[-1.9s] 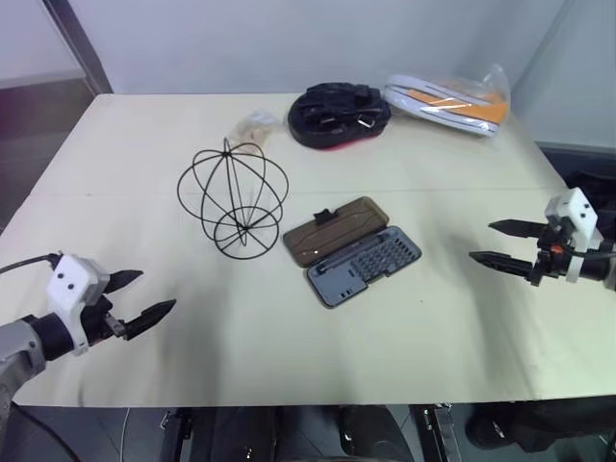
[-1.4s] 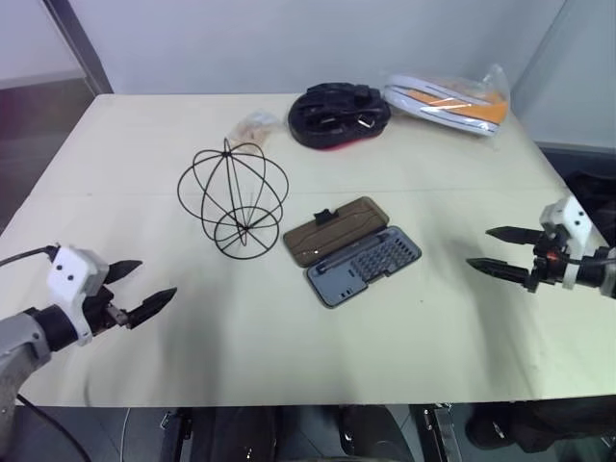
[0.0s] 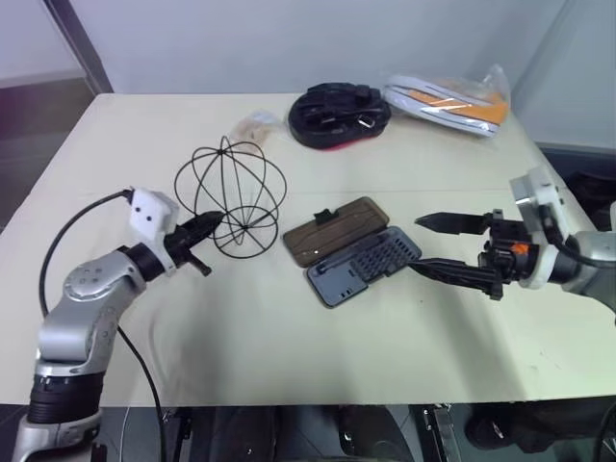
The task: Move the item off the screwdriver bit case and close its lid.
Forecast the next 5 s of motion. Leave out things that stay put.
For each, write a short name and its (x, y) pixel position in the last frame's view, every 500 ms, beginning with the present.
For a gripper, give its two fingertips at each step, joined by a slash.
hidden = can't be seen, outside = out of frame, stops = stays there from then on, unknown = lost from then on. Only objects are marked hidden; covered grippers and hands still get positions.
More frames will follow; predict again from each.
black wire stand: (231, 196) (152, 198) (94, 199) stops
screwdriver bit case with brown lid: (352, 251) (352, 251) (352, 251) (352, 251) (352, 251) (352, 251) (355, 250) (355, 260) (347, 277) (337, 294) (331, 295)
left gripper: (220, 212)/(224, 215) (159, 221)/(164, 224) (80, 232)/(123, 237) (93, 276)/(139, 288) (232, 222)/(256, 258) (284, 201)/(302, 230) (305, 218)/(312, 233) (309, 228)/(311, 233) (306, 236)/(308, 240) (303, 246)/(304, 249) (291, 263)/(292, 267)
right gripper: (414, 221)/(406, 264) (411, 216)/(402, 258) (408, 212)/(399, 254) (406, 218)/(400, 259) (408, 204)/(398, 244) (412, 205)/(402, 256) (434, 219)/(416, 266) (447, 233)/(427, 277) (453, 245)/(434, 290) (456, 257)/(440, 304) (445, 254)/(431, 302)

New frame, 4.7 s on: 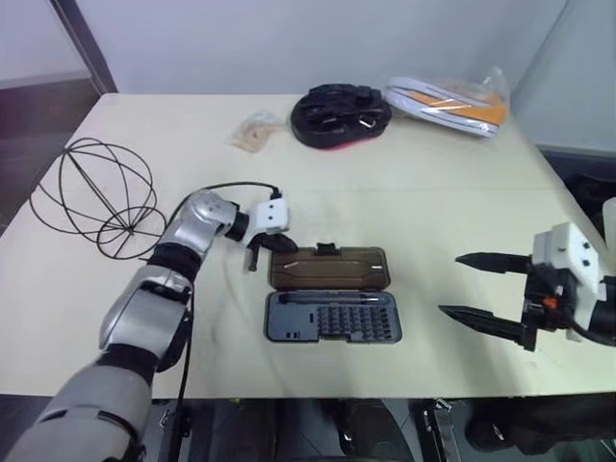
left gripper: (296, 246)/(297, 250) (288, 274)/(288, 279) (280, 302)/(278, 307) (290, 311)/(288, 316) (299, 312)/(298, 317) (297, 314)/(296, 319) (296, 316)/(294, 321) (293, 315)/(291, 320) (290, 314)/(288, 318) (284, 312)/(285, 324) (265, 293)/(272, 331)
right gripper: (454, 259)/(438, 307) (439, 251)/(427, 298) (424, 242)/(415, 289) (397, 233)/(388, 273) (374, 234)/(367, 264) (359, 240)/(357, 254) (353, 245)/(354, 249) (355, 242)/(356, 246) (357, 239)/(358, 242) (360, 238)/(361, 242) (364, 241)/(365, 244)

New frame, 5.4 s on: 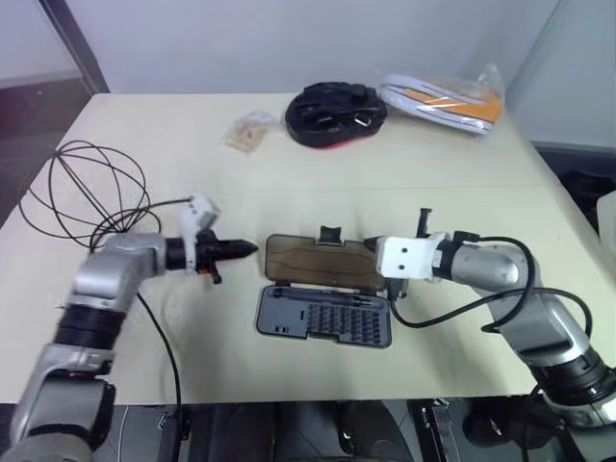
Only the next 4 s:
screwdriver bit case with brown lid: (325, 290) (325, 290) (327, 291) (331, 295) (330, 307) (328, 311) (327, 314) (328, 313) (322, 312)
left gripper: (257, 246)/(258, 249) (286, 244)/(286, 247) (292, 242)/(292, 245) (296, 239)/(297, 243) (296, 261)/(297, 265) (308, 266)/(308, 270) (329, 281)/(327, 285) (336, 288)/(333, 290) (328, 287)/(325, 290)
right gripper: (363, 241)/(364, 244) (362, 240)/(363, 244) (376, 225)/(370, 262) (425, 245)/(413, 304) (433, 279)/(424, 334) (381, 304)/(373, 343) (324, 318)/(318, 349) stops

